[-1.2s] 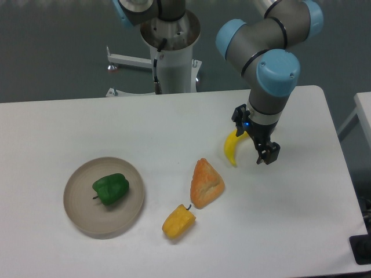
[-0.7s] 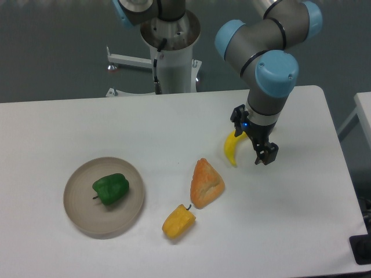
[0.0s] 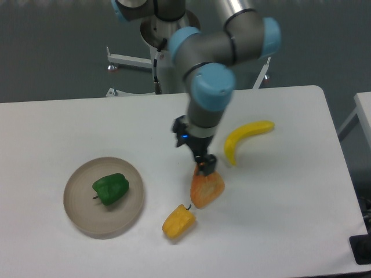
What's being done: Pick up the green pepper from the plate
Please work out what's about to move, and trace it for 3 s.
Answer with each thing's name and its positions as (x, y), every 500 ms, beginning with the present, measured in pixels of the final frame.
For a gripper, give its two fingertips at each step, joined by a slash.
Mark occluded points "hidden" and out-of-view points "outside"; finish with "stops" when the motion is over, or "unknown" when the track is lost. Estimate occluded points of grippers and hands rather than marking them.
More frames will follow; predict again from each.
green pepper: (111, 189) (111, 189) (111, 189) (112, 190) (129, 181) (163, 168) (209, 155)
gripper: (196, 173)/(178, 147) (143, 188)/(125, 163) (116, 197)/(99, 172) (122, 203)/(106, 180) (116, 192)/(114, 189) (169, 171)/(165, 168) (225, 156)/(221, 152)

